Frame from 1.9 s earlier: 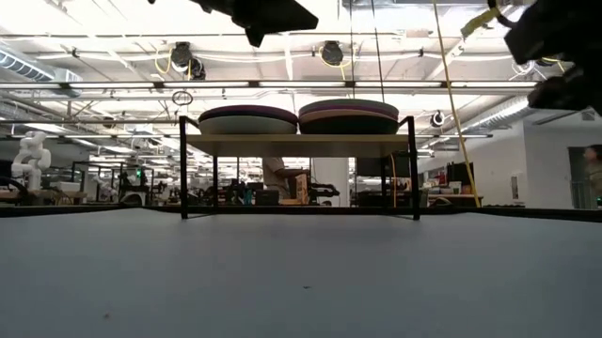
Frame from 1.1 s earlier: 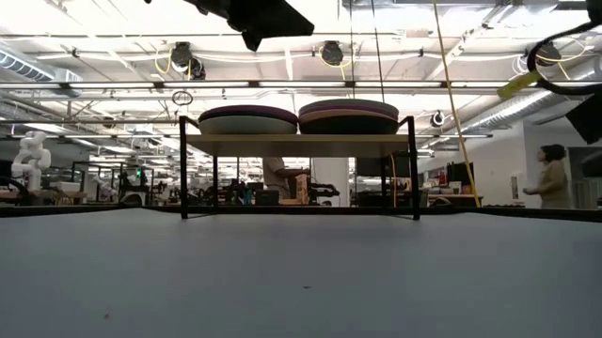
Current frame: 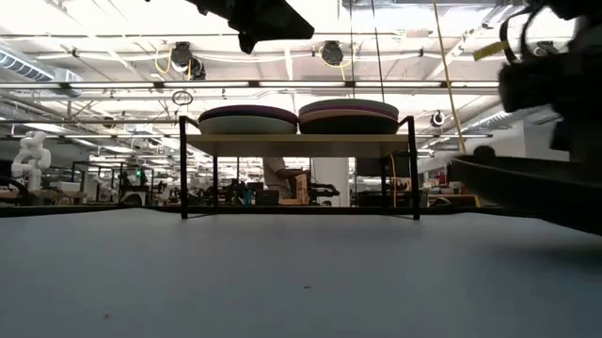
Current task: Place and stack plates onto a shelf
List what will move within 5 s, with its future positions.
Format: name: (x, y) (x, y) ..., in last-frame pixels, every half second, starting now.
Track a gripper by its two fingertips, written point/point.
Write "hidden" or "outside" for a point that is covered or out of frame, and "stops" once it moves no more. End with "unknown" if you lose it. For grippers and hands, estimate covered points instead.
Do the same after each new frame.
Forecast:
black plate: (557, 192) (492, 151) (428, 110) (374, 72) (372, 65) (371, 64) (370, 65) (370, 67) (335, 18) (277, 2) (258, 15)
robot's left gripper: (311, 32)/(311, 30) (299, 50)/(307, 40) (299, 46)/(307, 32) (295, 20)/(302, 12) (287, 36)/(307, 26) (302, 29)/(322, 11) (309, 56)/(322, 49) (310, 53)/(313, 52) (289, 21)/(291, 20) outside (215, 13)/(216, 12)
robot's right gripper: (595, 177)/(595, 177) (453, 112)/(453, 112) (432, 82)/(432, 82) (426, 64)/(426, 64) (422, 56)/(422, 56) (422, 56)/(422, 56) (423, 56)/(423, 56) (425, 56)/(425, 56) (417, 49)/(427, 52) (420, 41)/(426, 44) (420, 38)/(421, 41)

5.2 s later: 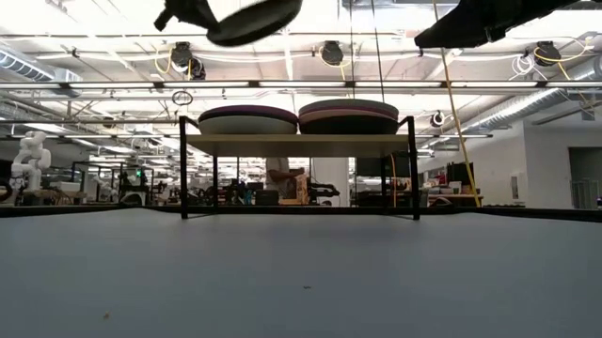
black plate: (255, 22) (253, 83) (245, 102) (248, 103) (250, 104) (248, 107) stops
robot's left gripper: (219, 28)/(219, 27) (224, 88)/(225, 88) (212, 106)/(213, 106) (220, 103)/(221, 102) (220, 103)/(221, 103) (217, 105)/(222, 102) (228, 100)/(232, 98) (268, 59)/(271, 56) outside outside (174, 27)/(174, 27)
robot's right gripper: (420, 38)/(421, 41) (420, 38)/(421, 41) (420, 38)/(421, 40) (420, 38)/(421, 41) (420, 38)/(421, 41) (420, 38)/(421, 41) (421, 36)/(420, 39) (424, 26)/(421, 31) (424, 18)/(424, 18) (441, 12)/(441, 12) (467, 45)/(467, 45)

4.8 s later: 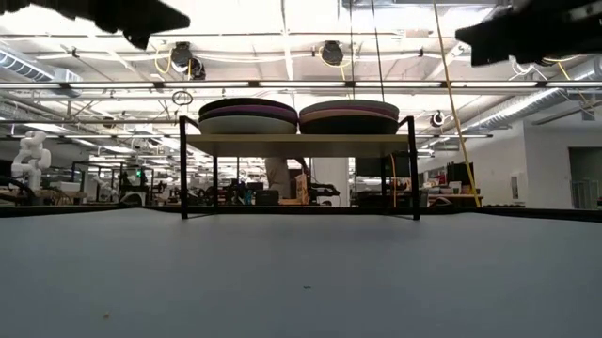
robot's left gripper: (188, 17)/(188, 17) (155, 35)/(155, 35) (133, 46)/(133, 46) (118, 51)/(118, 51) (115, 65)/(115, 65) (112, 63)/(112, 63) (128, 72)/(128, 72) (132, 75)/(132, 75) stops
robot's right gripper: (459, 29)/(459, 29) (481, 56)/(481, 56) (485, 73)/(485, 73) (489, 89)/(489, 89) (492, 96)/(492, 96) (500, 93)/(500, 93) (501, 91)/(501, 91) (503, 79)/(503, 79) (500, 80)/(500, 80) (491, 84)/(491, 84) (483, 92)/(483, 92)

